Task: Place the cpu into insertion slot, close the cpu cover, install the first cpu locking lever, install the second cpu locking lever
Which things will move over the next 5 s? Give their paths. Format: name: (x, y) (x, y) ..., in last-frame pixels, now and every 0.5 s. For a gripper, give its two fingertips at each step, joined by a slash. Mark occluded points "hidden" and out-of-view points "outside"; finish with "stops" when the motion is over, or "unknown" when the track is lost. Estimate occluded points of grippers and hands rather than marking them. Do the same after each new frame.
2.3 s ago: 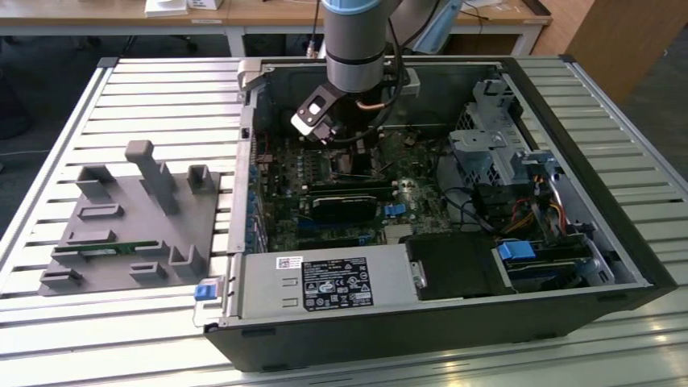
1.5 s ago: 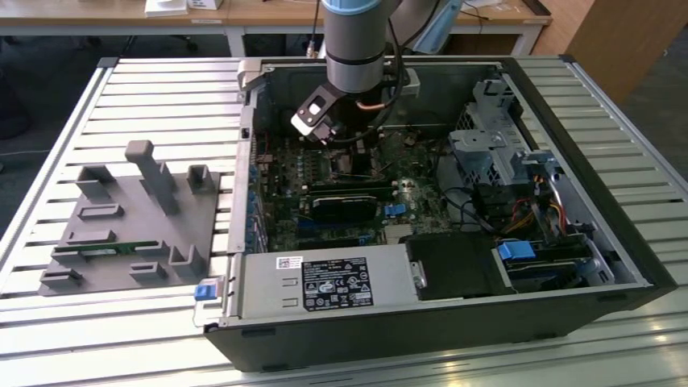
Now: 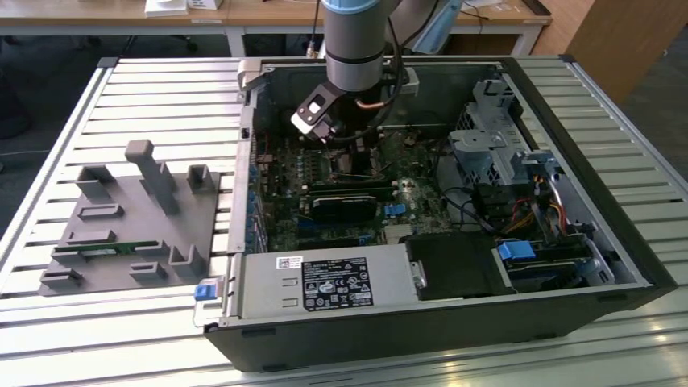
gripper: (357, 180)/(353, 158) (357, 180)/(353, 158) (357, 181)/(353, 159) (357, 181)/(353, 159) (357, 178)/(353, 156) (357, 175)/(353, 153) (357, 171)/(354, 152) (356, 168)/(354, 156) (356, 163)/(355, 161) stops

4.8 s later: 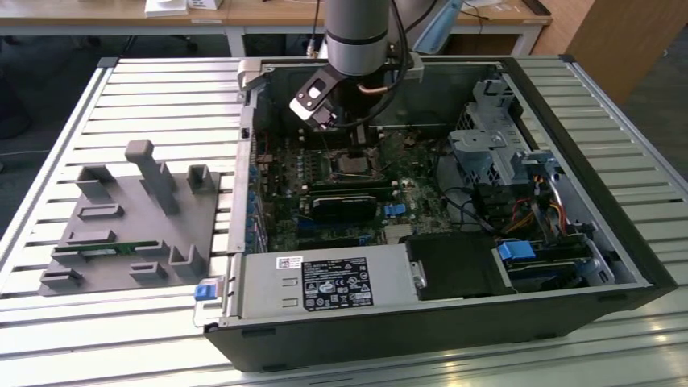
gripper: (355, 161)/(355, 161) (355, 160)/(355, 160) (356, 160)/(355, 159) (356, 158)/(356, 158) (356, 155)/(356, 155) (356, 149)/(356, 149) (357, 149)/(357, 149) (357, 152)/(357, 152) (362, 152)/(362, 152) (369, 151)/(369, 151) (371, 148)/(371, 148)

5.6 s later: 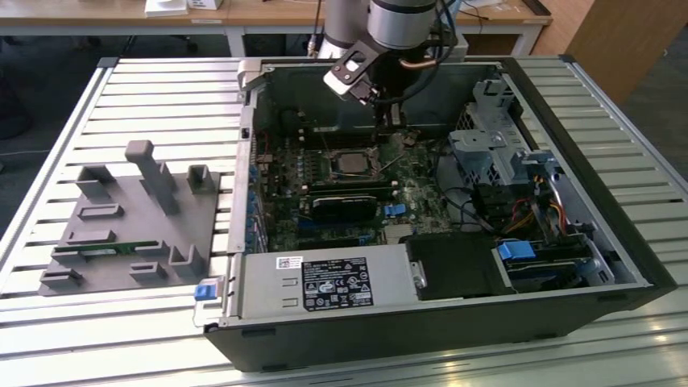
gripper: (379, 147)/(379, 147) (383, 147)/(383, 146) (386, 146)/(386, 146) (393, 146)/(393, 146) (398, 145)/(398, 145) (402, 144)/(402, 144) (406, 144)/(406, 143) (411, 143)/(411, 143) stops

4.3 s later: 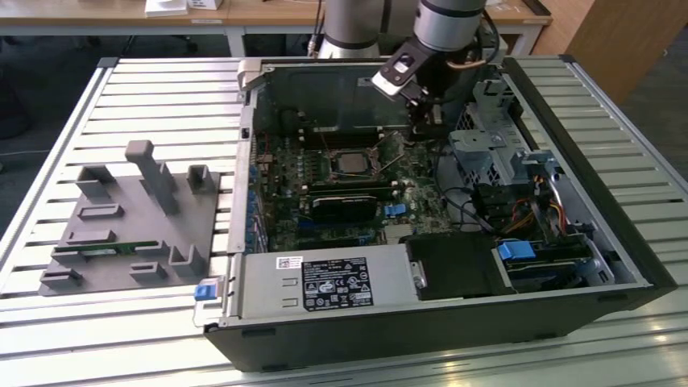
metal cpu cover: (389, 153) (389, 153) (389, 153) (388, 152) (386, 150) (384, 149) (380, 148) (377, 146) (373, 146) (358, 158) (354, 162)
gripper: (413, 145)/(413, 145) (413, 146)/(412, 146) (411, 147)/(411, 146) (407, 147)/(407, 147) (402, 147)/(402, 147) (397, 148)/(397, 148) (391, 149)/(391, 149) (387, 151)/(387, 150) (383, 152)/(383, 152) (379, 153)/(379, 153) (377, 154)/(377, 154)

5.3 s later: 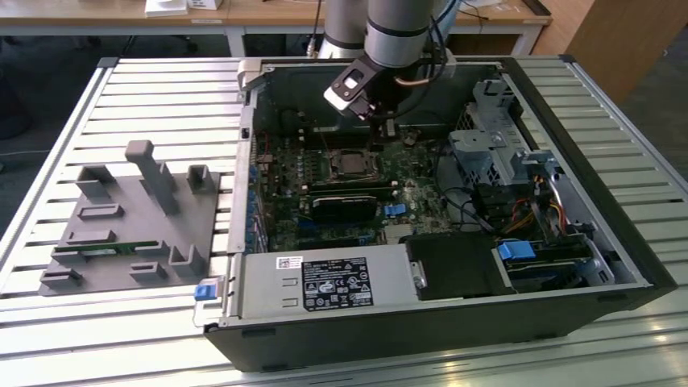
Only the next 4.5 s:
gripper: (375, 155)/(375, 155) (369, 156)/(369, 155) (366, 157)/(366, 156) (364, 158)/(364, 158) (359, 159)/(359, 159) (352, 160)/(352, 160) (348, 161)/(348, 161) (346, 162)/(346, 162) stops

